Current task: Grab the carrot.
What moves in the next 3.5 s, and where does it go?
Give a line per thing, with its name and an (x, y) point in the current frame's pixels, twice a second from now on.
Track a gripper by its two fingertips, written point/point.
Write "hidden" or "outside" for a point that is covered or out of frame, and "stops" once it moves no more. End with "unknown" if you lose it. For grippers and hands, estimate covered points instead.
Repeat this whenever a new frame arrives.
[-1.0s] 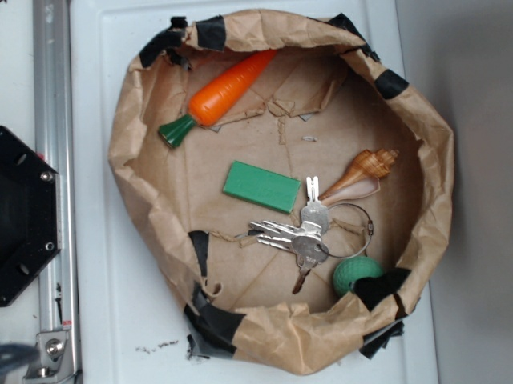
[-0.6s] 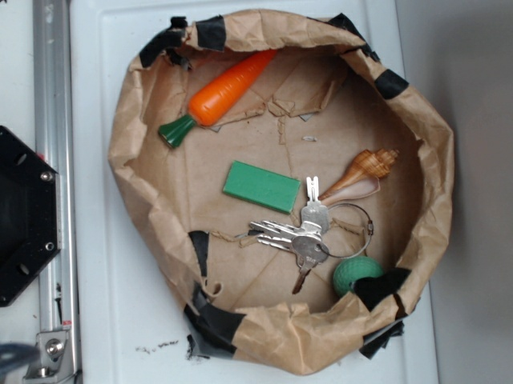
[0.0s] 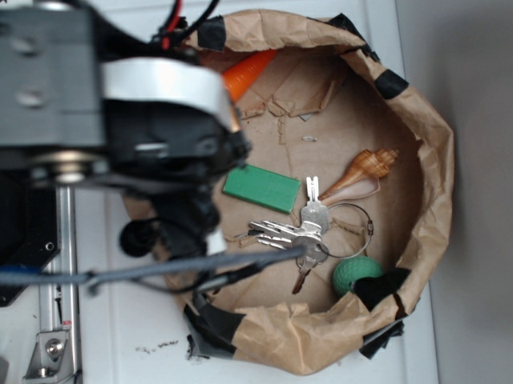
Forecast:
orange toy carrot: (220, 95) (220, 95) hidden hidden hidden (220, 95) (230, 121) (255, 186)
robot's right gripper: (173, 140)/(194, 233) (222, 107)/(253, 182) (214, 86)/(237, 158) (212, 67)/(231, 138) (228, 57)/(239, 124) (229, 71)/(239, 126) (228, 102)/(236, 157) (259, 173)/(260, 238)

